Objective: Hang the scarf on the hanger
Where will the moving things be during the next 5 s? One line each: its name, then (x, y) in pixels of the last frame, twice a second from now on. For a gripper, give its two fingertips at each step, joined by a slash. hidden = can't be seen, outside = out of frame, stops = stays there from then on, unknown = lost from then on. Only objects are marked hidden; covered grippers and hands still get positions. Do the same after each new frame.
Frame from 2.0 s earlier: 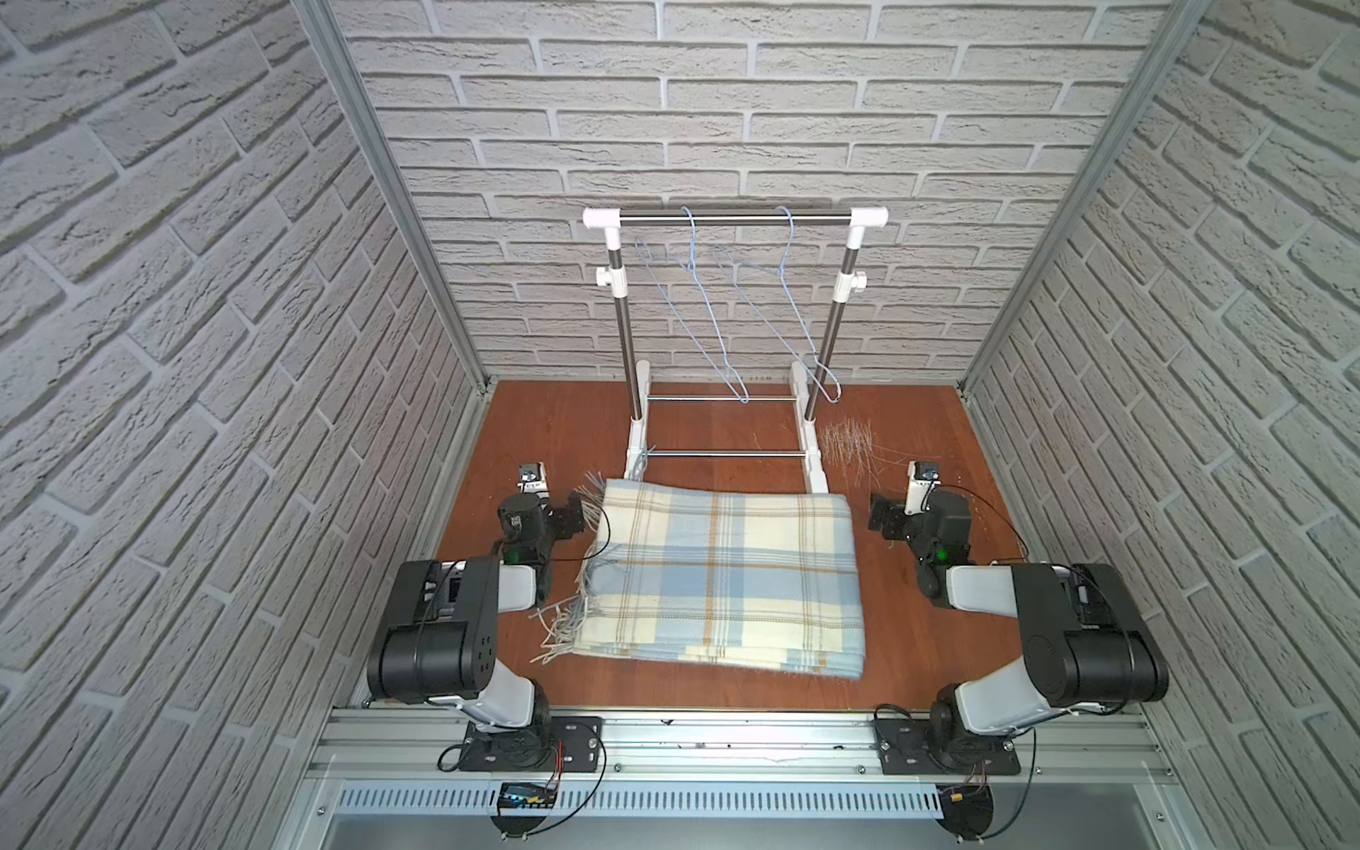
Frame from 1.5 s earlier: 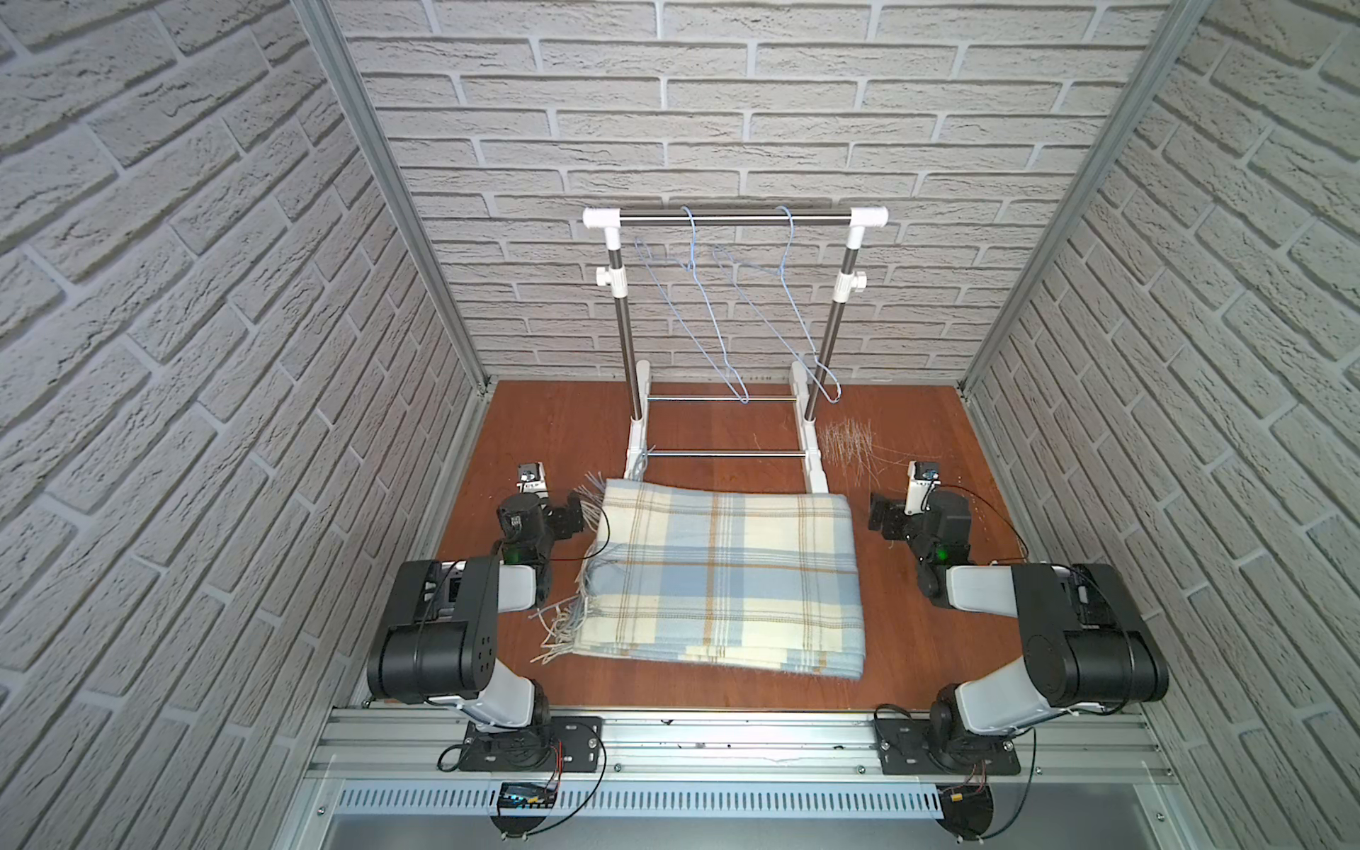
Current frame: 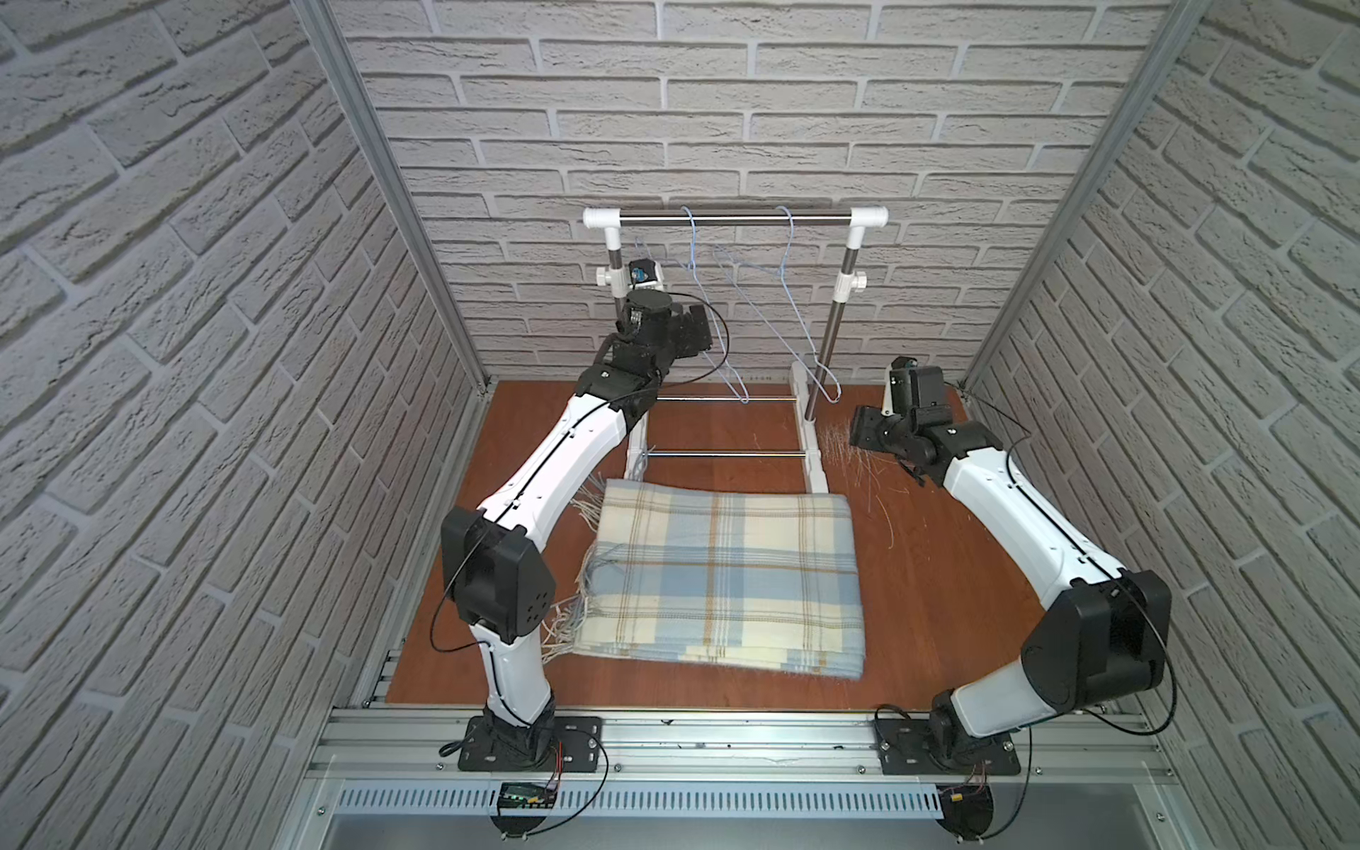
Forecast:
light blue wire hanger: (695, 314) (706, 312) (701, 312) (696, 314) (695, 312) (692, 312) (687, 371) (688, 475) (688, 528) (688, 550) (686, 555)
robot's left gripper: (648, 316)/(698, 305) (664, 314)/(707, 302) (678, 277)/(731, 261) (693, 304)/(718, 297) (703, 299)/(703, 298) (702, 280)/(703, 280) (696, 344)/(697, 344) (699, 466)/(700, 466) (698, 508)/(699, 508) (696, 533)/(696, 533) (690, 540)/(690, 540)
robot's right gripper: (852, 423)/(889, 428) (846, 421)/(882, 424) (844, 422)/(880, 425) (844, 421)/(880, 423) (841, 421)/(868, 423) (842, 421)/(866, 423) (845, 444)/(871, 446) (837, 532)/(865, 538) (835, 557)/(854, 563) (834, 560)/(849, 564) (804, 543)/(806, 544)

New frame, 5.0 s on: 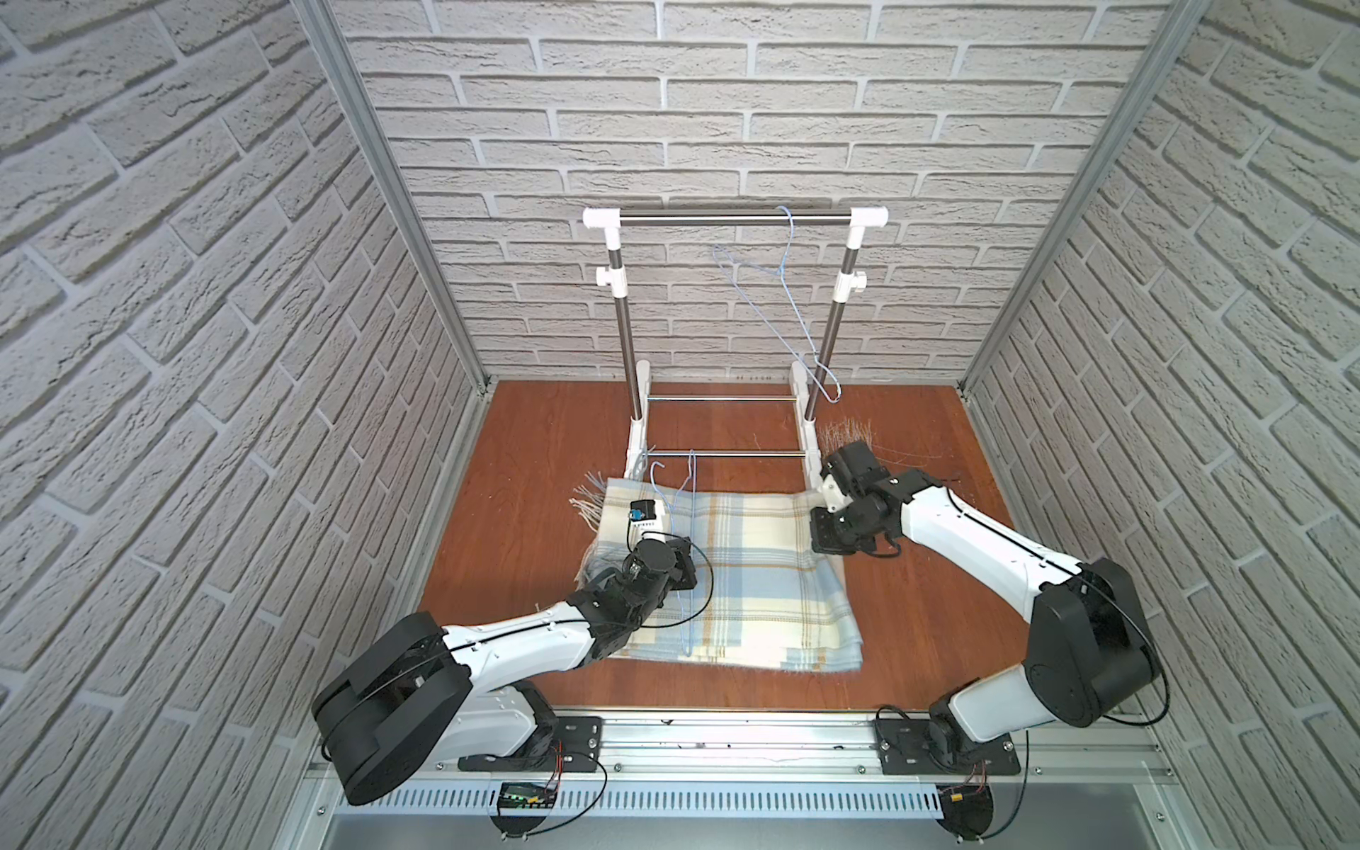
blue and cream plaid scarf: (714, 578) (670, 574) stops
robot's left gripper: (690, 539)/(691, 539) (691, 545)/(691, 545) (694, 547)/(694, 547) (699, 543)/(700, 543) (715, 541)/(716, 541) (718, 543)/(718, 543) (695, 540)/(723, 540) (648, 542)/(683, 533) (670, 525)/(699, 518) (678, 537)/(698, 532) (683, 528)/(685, 527)
robot's right gripper: (812, 547)/(814, 547) (691, 519)/(693, 519) (671, 537)/(675, 537) (704, 505)/(719, 503) (694, 531)/(713, 524) (688, 522)/(703, 518) (690, 522)/(693, 521) (696, 520)/(698, 520) stops

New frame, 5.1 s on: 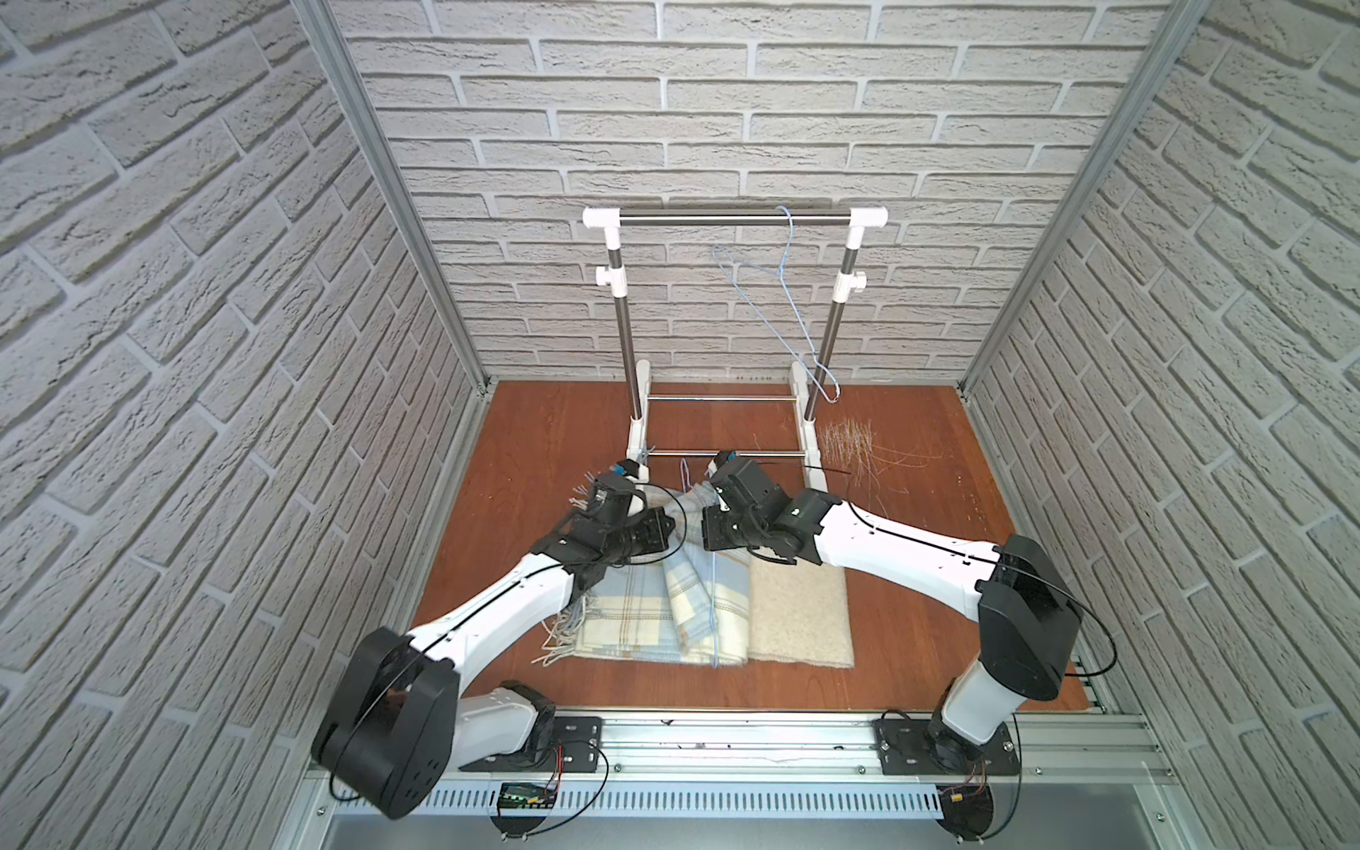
blue and cream plaid scarf: (665, 576) (658, 572) (655, 570) (659, 574) (676, 573) (713, 538) (710, 523) (710, 516) (701, 497) (705, 489) (710, 488)
light blue wire hanger: (706, 559) (711, 569) (727, 574) (730, 572) (738, 556) (741, 502) (737, 479) (735, 463) (729, 445) stops
robot's left gripper: (670, 519)/(672, 519) (619, 539)/(620, 538) (602, 527)/(603, 527) (589, 536)/(617, 522) (640, 576)/(666, 566) (636, 533)/(662, 524) (661, 468)/(688, 465) (690, 482)/(722, 485) (685, 435)/(723, 434) (690, 444)/(729, 441) (731, 455)/(750, 455)
robot's right gripper: (703, 528)/(706, 528) (713, 544)/(716, 544) (740, 546)/(743, 546) (736, 539)/(738, 539) (734, 515)/(737, 515) (733, 462)/(736, 462) (725, 440)/(728, 440) (730, 429)/(733, 429) (728, 403)/(731, 403) stops

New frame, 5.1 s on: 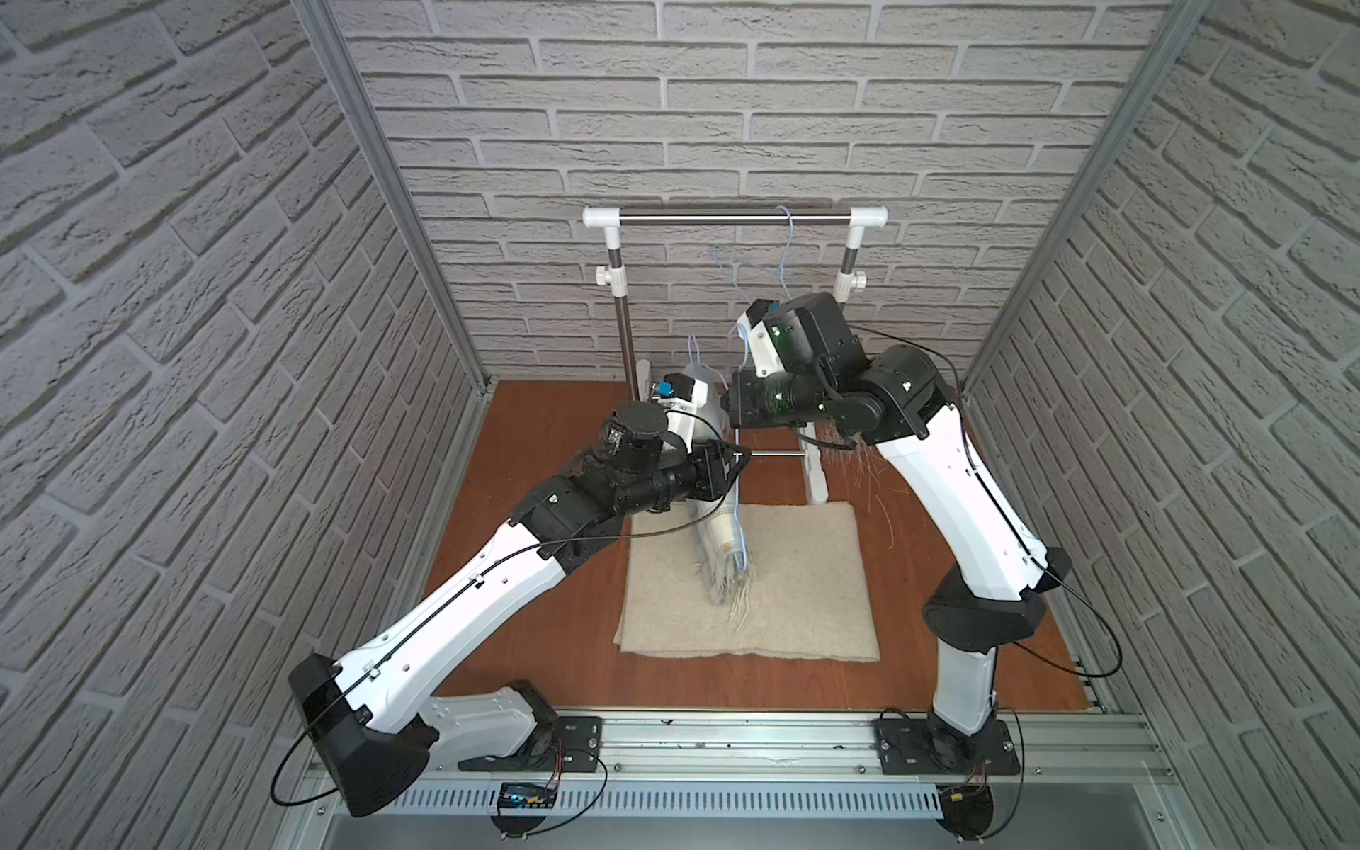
blue and cream plaid scarf: (712, 489) (708, 489) (682, 450) (664, 400) (673, 380) stops
light blue wire hanger: (729, 440) (720, 425) (675, 371) (659, 315) (665, 298) (666, 305) (667, 306) (666, 306) (670, 308) stops
light blue wire hanger: (786, 314) (786, 314) (786, 314) (786, 314) (786, 314) (786, 314) (785, 314) (782, 315) (782, 315) (786, 308) (788, 351)
robot's left gripper: (736, 451)/(753, 451) (734, 440)/(735, 440) (692, 384)/(693, 384) (671, 330)/(673, 330) (671, 314)/(672, 314) (657, 323)/(688, 316) (646, 315)/(693, 307) (673, 321)/(717, 312) (730, 332)/(773, 325) (740, 348)/(786, 343) (728, 357)/(774, 354)
robot's right gripper: (724, 401)/(728, 400) (712, 392)/(735, 391) (733, 378)/(791, 376) (756, 393)/(815, 392) (777, 377)/(834, 382) (791, 364)/(845, 368) (781, 349)/(817, 347) (788, 339)/(791, 339) (794, 351)/(797, 350) (801, 328)/(804, 328) (812, 381)/(815, 380)

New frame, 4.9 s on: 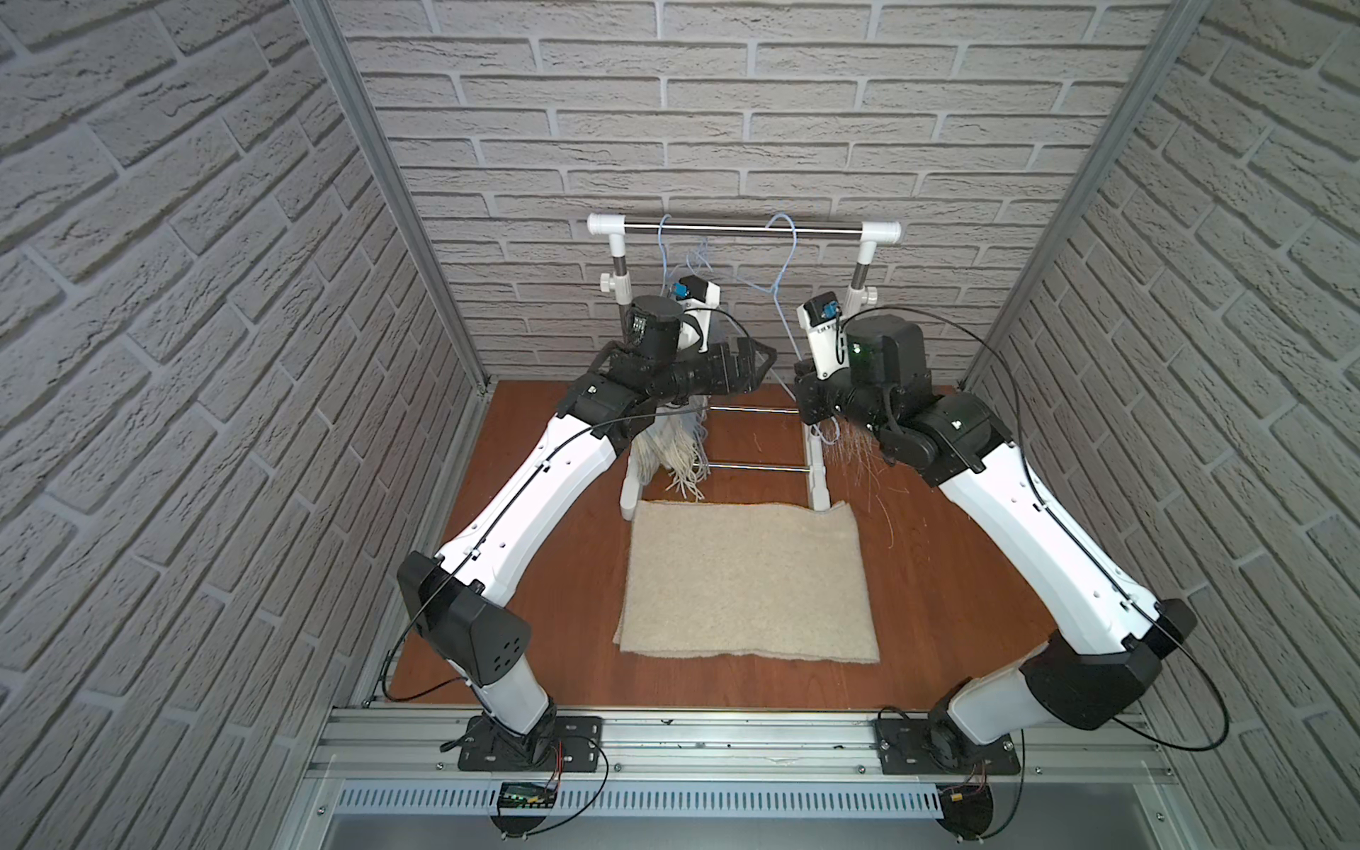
light blue wire hanger: (776, 334) (837, 419) (888, 425) (884, 421) (881, 419) (875, 421) (858, 433) (823, 453) (807, 455) (792, 457) (780, 461)
robot's left gripper: (727, 355)/(774, 352) (752, 383)/(789, 380) (784, 451)/(814, 447) (791, 458)/(817, 451) (791, 462)/(816, 457) (779, 482)/(806, 476) (768, 467)/(795, 461) (760, 417)/(787, 402) (773, 427)/(797, 405) (785, 414)/(793, 404) (785, 423)/(786, 422)
robot's right gripper: (799, 366)/(802, 365) (855, 448)/(859, 447) (911, 458)/(915, 458) (906, 455)/(910, 455) (902, 451)/(906, 451) (895, 452)/(900, 452) (878, 457)/(881, 456) (841, 482)/(844, 481) (824, 484)/(828, 483) (813, 485)/(817, 483) (811, 504)/(814, 502)

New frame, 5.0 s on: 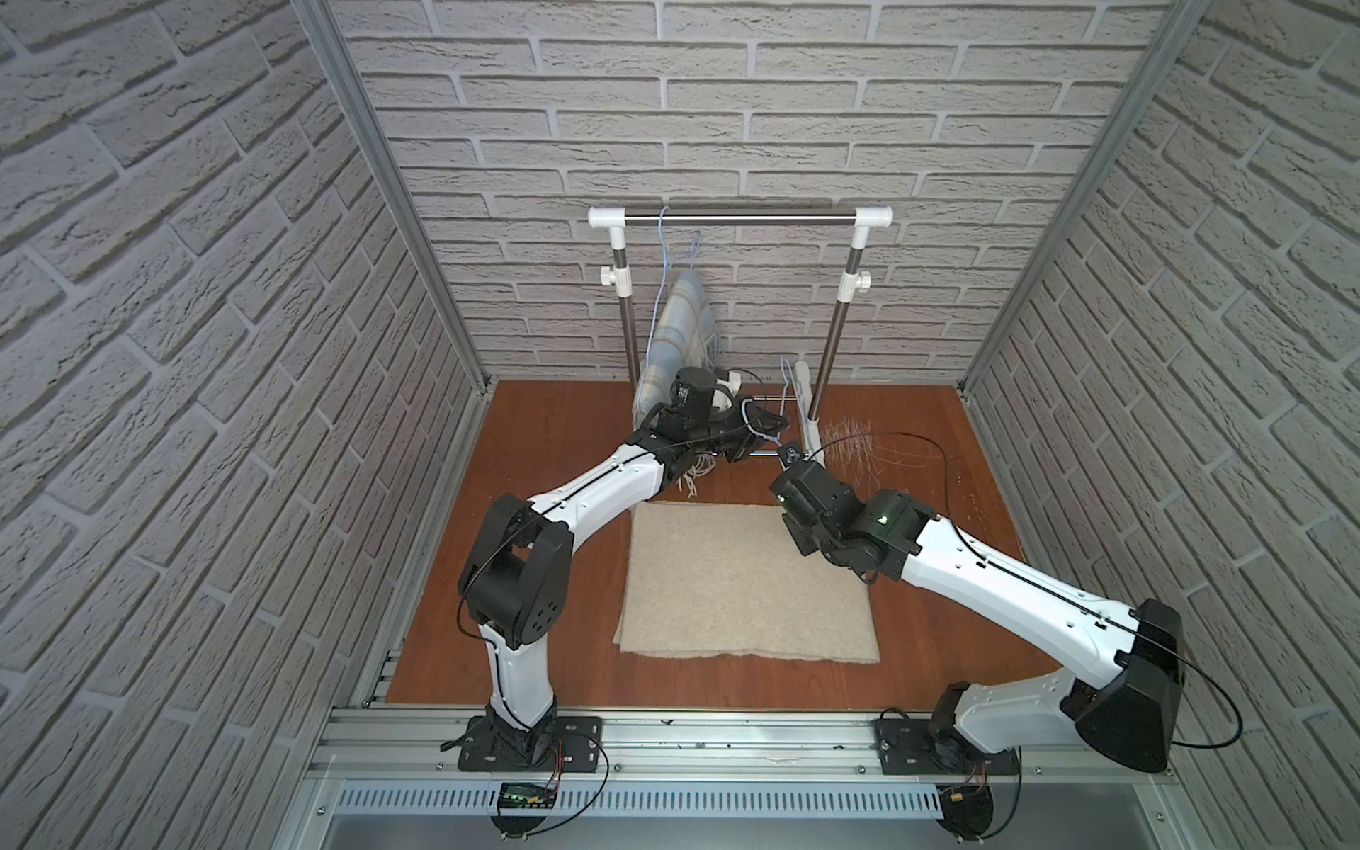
beige scarf: (748, 580) (727, 593) (712, 593) (713, 592) (734, 586) (756, 580) (740, 579) (725, 577) stops
light blue wire hanger: (780, 461) (731, 525) (730, 497) (733, 489) (740, 516) (733, 540) (730, 552) stops
robot's left gripper: (785, 423)/(786, 422) (760, 497)/(761, 496) (762, 464)/(763, 463) (740, 456)/(740, 455) (746, 482)/(746, 481) (734, 502)/(734, 501) stops
robot's right gripper: (811, 504)/(814, 502) (825, 511)/(871, 501) (821, 556)/(867, 553) (813, 593)/(843, 598) (834, 568)/(836, 569) (860, 546)/(863, 547) (731, 527)/(733, 528) (721, 544)/(730, 548) (745, 530)/(764, 532) (723, 550)/(740, 548) (728, 554)/(731, 554)

